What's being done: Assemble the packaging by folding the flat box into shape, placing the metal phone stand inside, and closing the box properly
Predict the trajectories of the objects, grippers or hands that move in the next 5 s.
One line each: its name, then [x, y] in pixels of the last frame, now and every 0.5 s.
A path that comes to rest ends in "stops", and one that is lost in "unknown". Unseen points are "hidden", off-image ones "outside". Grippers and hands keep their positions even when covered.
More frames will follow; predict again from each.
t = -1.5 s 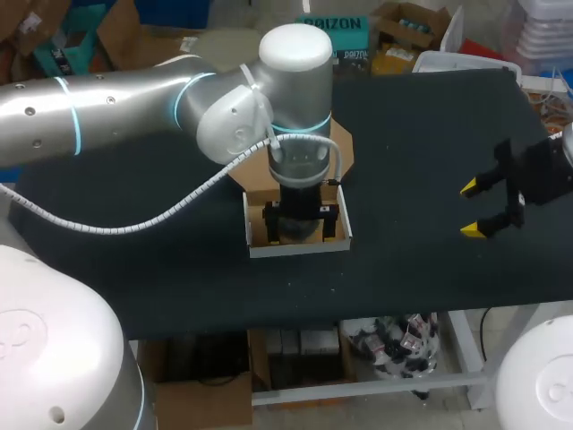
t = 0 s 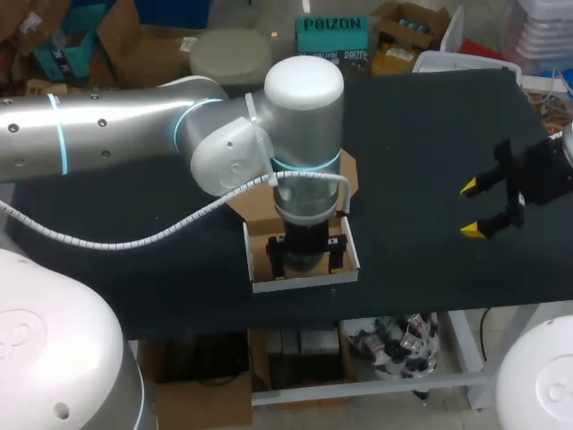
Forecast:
robot's left gripper: [305, 274] [308, 257] [285, 229] [242, 198] [235, 193] [209, 175] [201, 170] [209, 173] [220, 175] [232, 179] [239, 182]
robot's right gripper: [469, 209] [469, 209] [469, 209] [469, 209] [469, 209] [469, 209] [468, 202] [462, 189] [450, 173] [437, 163] [435, 162]

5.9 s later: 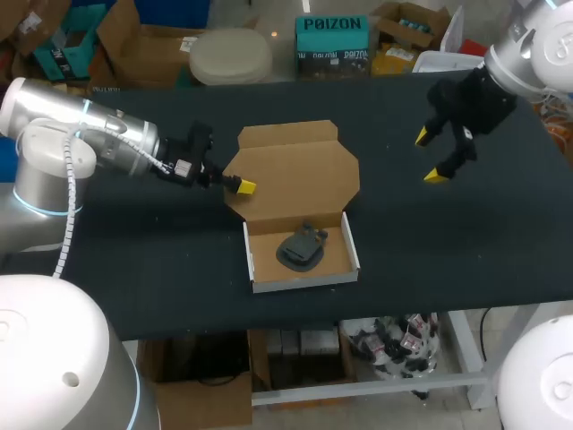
cardboard packaging box: [295, 206] [295, 207] [295, 207] [295, 208] [295, 208] [296, 211] [297, 215] stops
robot's left gripper: [246, 183] [249, 183] [252, 185] [251, 185] [251, 185] [250, 189] [252, 193] stops
robot's right gripper: [428, 157] [427, 156] [427, 156] [424, 152] [403, 136] [390, 132] [380, 131] [372, 126] [361, 117] [330, 102] [308, 110]

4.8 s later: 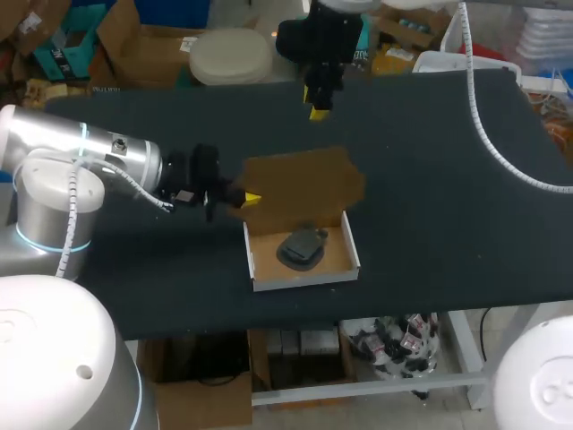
robot's right gripper: [313, 104] [304, 121] [297, 136] [296, 141] [296, 147] [298, 155] [295, 160] [293, 162] [293, 164] [291, 167] [289, 169]

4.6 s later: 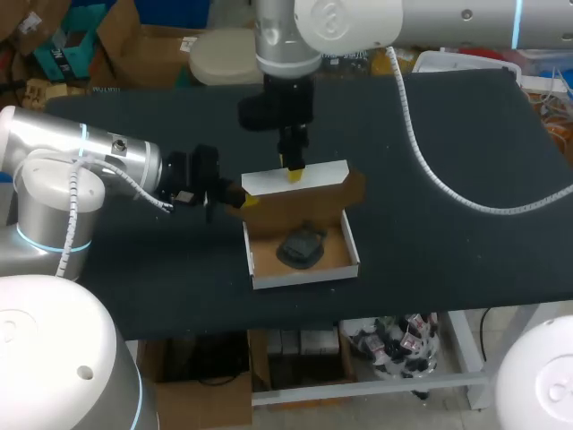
cardboard packaging box: [297, 223] [297, 222] [297, 224] [297, 224] [301, 230] [305, 235] [305, 239] stops
robot's left gripper: [252, 196] [251, 196] [252, 195] [252, 196] [251, 193] [260, 206] [257, 213] [258, 214] stops
robot's right gripper: [290, 168] [289, 168] [289, 157] [302, 127] [310, 131] [330, 130] [340, 134] [342, 136] [358, 155] [364, 162] [367, 177]

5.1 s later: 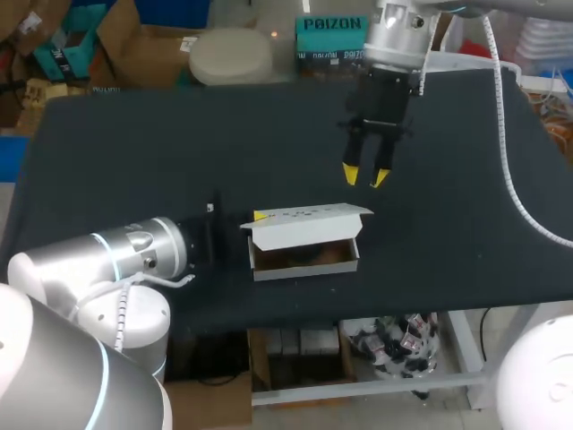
robot's left gripper: [259, 219] [260, 220] [258, 225] [257, 225] [249, 228] [228, 233] [202, 239] [196, 232] [178, 202] [183, 190] [192, 181]
robot's right gripper: [367, 179] [364, 198] [361, 209] [359, 214] [358, 216] [355, 218] [355, 222] [356, 226] stops

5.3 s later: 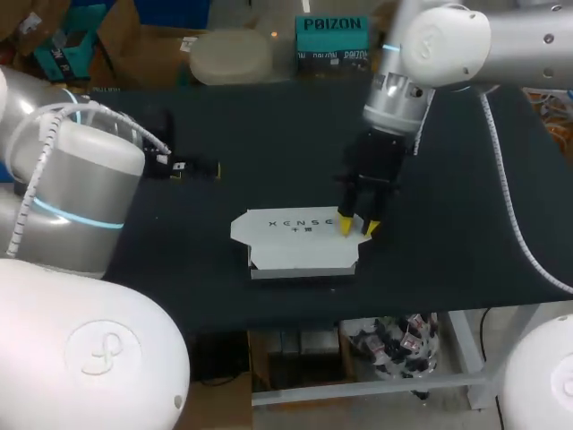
robot's left gripper: [194, 170] [197, 166] [201, 165] [216, 183] [222, 185] [237, 192] [242, 203] [247, 206] [250, 224] [245, 228] [246, 233]

